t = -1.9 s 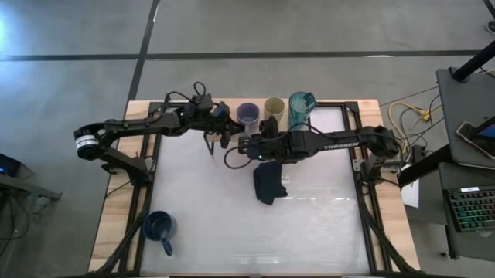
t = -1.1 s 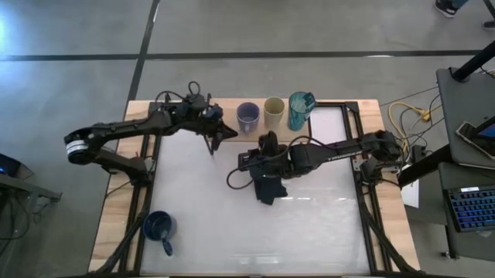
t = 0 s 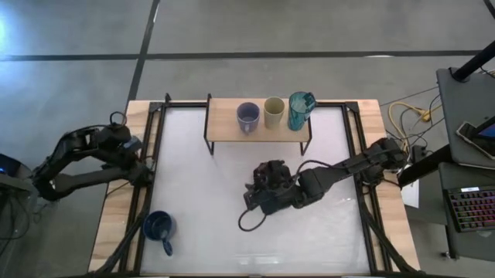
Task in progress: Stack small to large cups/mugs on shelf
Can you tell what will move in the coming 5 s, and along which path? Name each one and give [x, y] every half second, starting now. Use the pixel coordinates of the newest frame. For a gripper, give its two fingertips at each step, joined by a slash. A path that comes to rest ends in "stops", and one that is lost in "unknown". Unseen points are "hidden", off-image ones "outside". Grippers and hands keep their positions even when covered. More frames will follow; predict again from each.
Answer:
robot's left gripper: [153, 171]/[155, 173] [187, 151]/[188, 152] [219, 135]/[221, 137] [222, 124]/[224, 126] [216, 126]/[217, 129] [194, 164]/[195, 166] [182, 176]/[182, 177] [179, 208]/[179, 209] [165, 210]/[165, 214] [162, 208]/[161, 214] [159, 204]/[157, 213]
robot's right gripper: [245, 184]/[254, 178] [253, 163]/[261, 160] [281, 130]/[287, 129] [298, 148]/[298, 148] [288, 171]/[288, 171] [281, 179]/[281, 179] [276, 182]/[276, 182] [276, 186]/[276, 186] [276, 182]/[276, 182] [275, 178]/[275, 178] [276, 177]/[276, 177]

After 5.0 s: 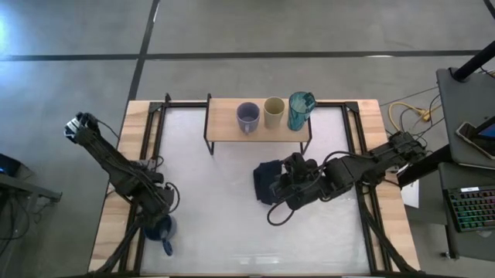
dark blue mug: [159, 228] [159, 228] [159, 227] [158, 227] [162, 215] [176, 182] [206, 139] [218, 120] stops
robot's left gripper: [159, 204]/[157, 214] [157, 207]/[159, 216] [151, 210]/[154, 218] [153, 212]/[156, 218] [158, 212]/[158, 212] [172, 168]/[172, 168] [203, 113]/[203, 113] [217, 104]/[217, 104] stops
robot's right gripper: [276, 177]/[276, 177] [276, 176]/[276, 176] [277, 176]/[277, 176] [277, 176]/[277, 176] [278, 179]/[278, 179] [278, 180]/[278, 180] [277, 189]/[277, 189] [281, 193]/[281, 193] stops

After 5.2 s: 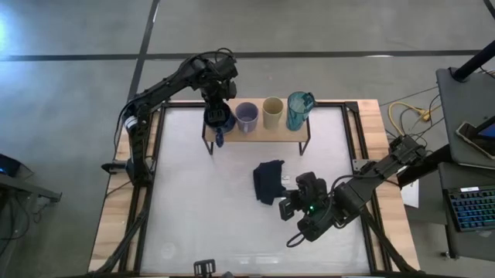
robot's left gripper: [219, 106]/[219, 107] [219, 104]/[220, 107] [223, 102]/[223, 103] [223, 100]/[223, 104] [221, 98]/[222, 101] [214, 122]/[215, 125] [234, 132]/[234, 135] [231, 132]/[232, 135] [229, 133]/[230, 136] [227, 132]/[228, 136] [236, 132]/[237, 135]

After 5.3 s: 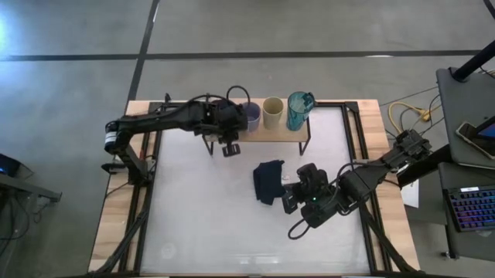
robot's left gripper: [236, 128]/[237, 131] [236, 123]/[237, 127] [234, 120]/[235, 124] [234, 118]/[235, 122] [237, 137]/[237, 141] [206, 135]/[204, 139] [205, 189]/[200, 193] [183, 149]/[180, 153] [182, 157]/[180, 160] [193, 168]/[192, 170] [199, 161]/[199, 163]
robot's right gripper: [284, 186]/[284, 186] [284, 186]/[284, 186] [284, 186]/[284, 186] [284, 186]/[284, 186] [283, 167]/[283, 167] [295, 160]/[295, 159] [278, 208]/[278, 208] [313, 174]/[313, 174] [322, 166]/[322, 166] [323, 160]/[323, 160] [317, 164]/[317, 164]

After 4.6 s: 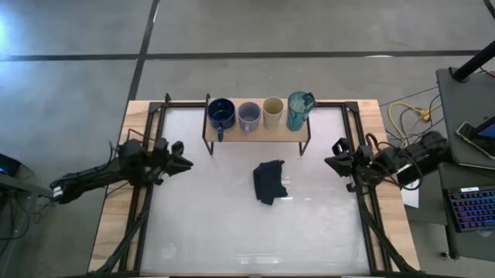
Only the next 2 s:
robot's right gripper: [324, 160]/[324, 160] [314, 164]/[314, 164] [311, 166]/[311, 166] stops

